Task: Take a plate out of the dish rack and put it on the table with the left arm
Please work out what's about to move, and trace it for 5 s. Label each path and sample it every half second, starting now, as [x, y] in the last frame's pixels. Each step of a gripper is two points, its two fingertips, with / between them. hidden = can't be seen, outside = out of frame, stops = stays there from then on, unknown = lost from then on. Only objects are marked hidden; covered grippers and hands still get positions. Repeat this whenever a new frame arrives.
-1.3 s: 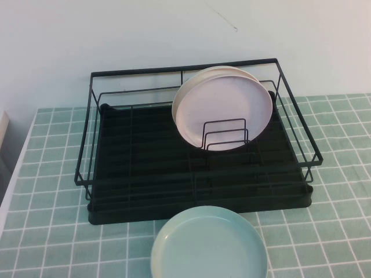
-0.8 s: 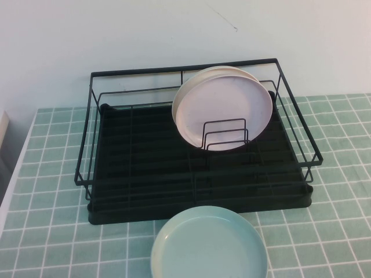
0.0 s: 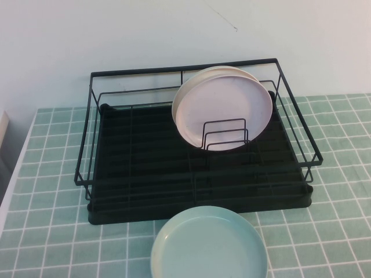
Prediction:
pink plate: [224, 113] [224, 113] [224, 113] [224, 113] [224, 113] [224, 113] [224, 113] [225, 113] [225, 113] [225, 104] [225, 88]
robot's left gripper: outside outside outside outside outside [94, 127]/[94, 127] [156, 88]/[165, 94] [183, 75]/[201, 93] [196, 64]/[215, 81] [207, 63]/[223, 78] [200, 71]/[203, 75]

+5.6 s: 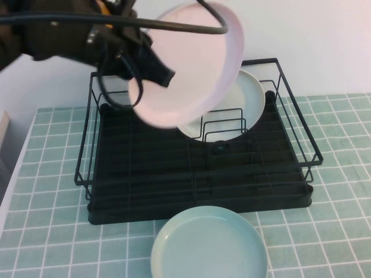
pink plate: [186, 64] [230, 138] [262, 215] [217, 238] [202, 237] [207, 245] [207, 250] [209, 255] stops
robot's left gripper: [143, 36]/[149, 38] [172, 105]/[178, 107] [207, 200]/[212, 200] [167, 241]/[172, 240] [161, 241]/[165, 239] [164, 247]/[174, 243] [151, 230]/[175, 223] [114, 184]/[134, 182] [62, 276]/[62, 276] outside outside

